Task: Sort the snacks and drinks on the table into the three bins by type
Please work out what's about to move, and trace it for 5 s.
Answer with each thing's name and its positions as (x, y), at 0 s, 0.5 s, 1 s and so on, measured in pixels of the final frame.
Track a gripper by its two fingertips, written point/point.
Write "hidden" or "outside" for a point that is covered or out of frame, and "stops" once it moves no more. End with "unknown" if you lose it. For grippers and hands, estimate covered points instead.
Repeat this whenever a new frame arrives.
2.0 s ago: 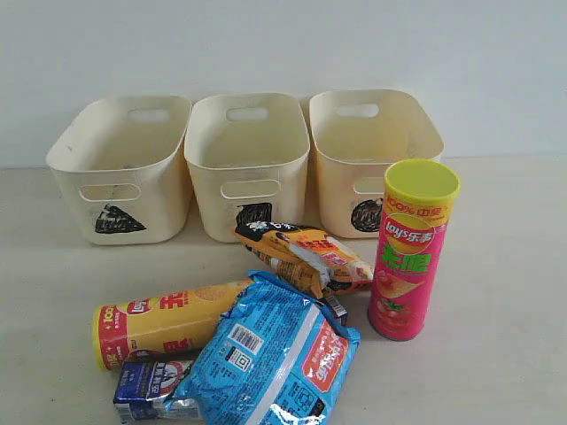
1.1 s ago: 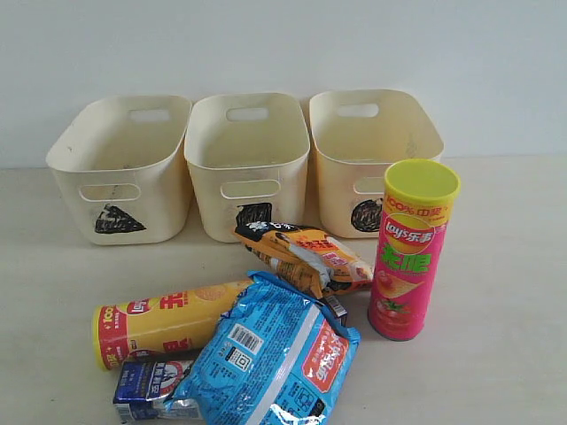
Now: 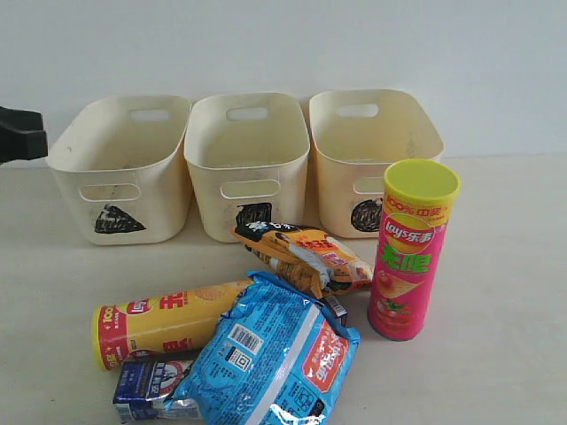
yellow chip can: (185, 320) (185, 320) (185, 320) (185, 320) (185, 320) (185, 320) (185, 320) (179, 319) (161, 319) (155, 321) (156, 324)
robot's left gripper: (31, 119)/(35, 120) (146, 149)/(148, 149) outside (5, 191)/(8, 192) (174, 240)/(192, 258) (197, 278)/(232, 302) (216, 297)/(254, 324) (226, 330)/(268, 360) (231, 342)/(274, 369) (251, 334)/(289, 350) (251, 357)/(286, 371)

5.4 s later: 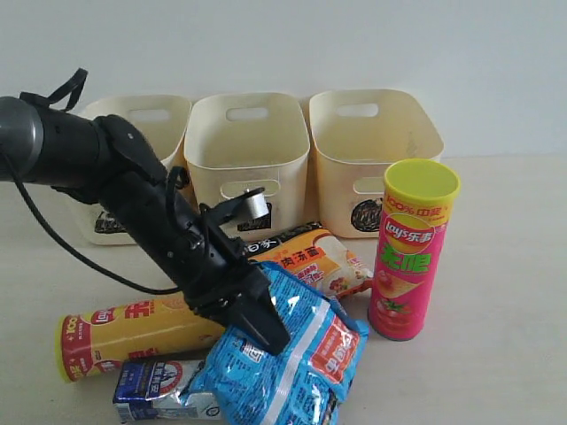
blue noodle packet: (283, 353) (299, 271) (279, 150) (315, 67) (350, 49) (363, 54) (364, 84) (383, 141) (392, 166) stops
robot's left gripper: (273, 346)/(288, 351) (284, 267)/(300, 267) (263, 131)/(277, 126) (309, 57)/(326, 52) (343, 36)/(363, 40) (355, 43)/(377, 49) (355, 66)/(376, 73) (342, 68)/(392, 86) (368, 58)/(371, 59) (346, 74)/(349, 75) (235, 122)/(238, 123)

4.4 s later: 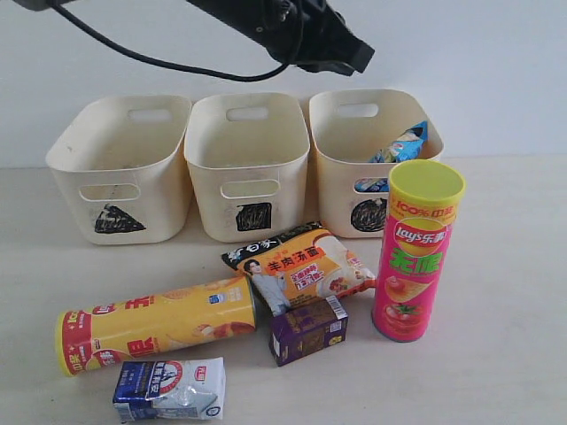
orange noodle packet: (299, 267) (299, 267) (299, 267) (299, 267) (301, 267) (305, 267) (305, 267) (306, 267) (312, 269) (320, 267) (326, 263)
purple drink carton: (308, 330) (308, 330) (308, 330) (308, 330) (308, 331) (308, 331) (308, 331) (308, 331) (313, 335) (317, 338) (321, 340)
cream bin with square mark: (247, 166) (247, 166) (247, 166) (247, 166) (247, 166) (247, 166) (248, 166) (249, 165) (252, 164) (255, 162) (257, 158)
robot's left gripper: (356, 64)/(359, 65) (252, 105)/(255, 106) (203, 177)/(206, 177) (190, 246)/(240, 244) (216, 254)/(261, 252) (248, 266)/(293, 271) (240, 245)/(286, 255) (239, 264)/(284, 270) (256, 275)/(299, 274) (274, 277)/(302, 274) (291, 257)/(301, 256)

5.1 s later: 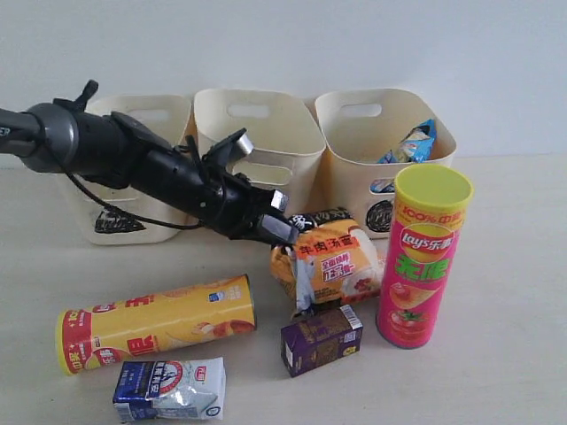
orange noodle packet: (328, 262) (315, 261) (304, 197) (310, 79) (344, 90) (373, 161) stops
pink chip can: (422, 256) (431, 263) stops
cream bin with square mark: (258, 158) (245, 170) (242, 174) stops
robot's left gripper: (294, 239)/(300, 238) (271, 228)/(276, 227) (256, 172)/(259, 171) (259, 34)/(263, 33) (326, 34)/(329, 34) (342, 49)/(347, 50) (350, 53)/(381, 64) (327, 86)/(330, 87) (234, 149)/(237, 151) (172, 257)/(173, 260) (149, 295)/(153, 342)

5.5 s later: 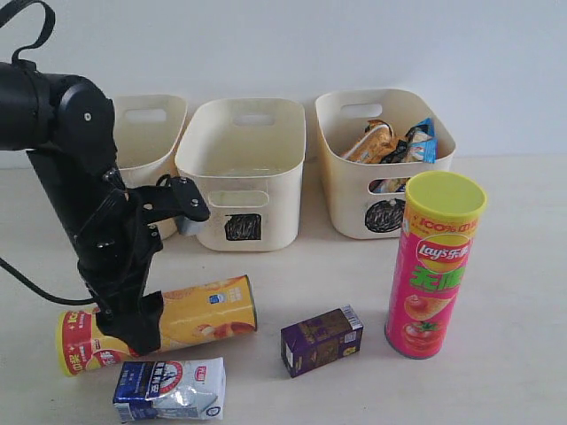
yellow chip can: (157, 324) (157, 324) (156, 322) (146, 325) (133, 236) (121, 148) (108, 59) (113, 71) (127, 109) (139, 141) (140, 143)
robot's left gripper: (140, 293)/(152, 349) (156, 283)/(167, 336) (168, 294)/(179, 344) (160, 306)/(167, 353) (141, 235)/(152, 285) (126, 118)/(162, 152) (89, 48)/(138, 67) (90, 53)/(138, 65) (108, 105)/(153, 107) (102, 100)/(158, 103) (97, 70)/(100, 71)

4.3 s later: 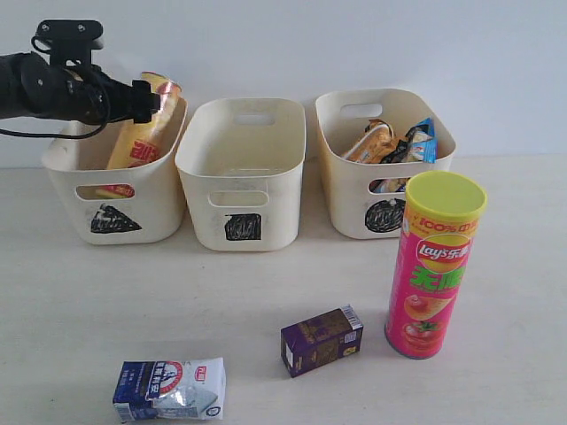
pink chip can: (432, 265) (432, 265) (432, 265) (432, 265) (432, 265) (432, 265) (432, 265) (432, 265) (432, 264) (433, 266) (422, 242)
robot's left gripper: (104, 104)/(158, 106) (105, 79)/(124, 82) (72, 74)/(75, 75) (240, 113)/(242, 116) (291, 225)/(293, 231) (333, 235)/(367, 322) (383, 233)/(432, 309) (403, 229)/(460, 294) (414, 218)/(478, 272) (442, 234)/(484, 269) (427, 216)/(473, 250)

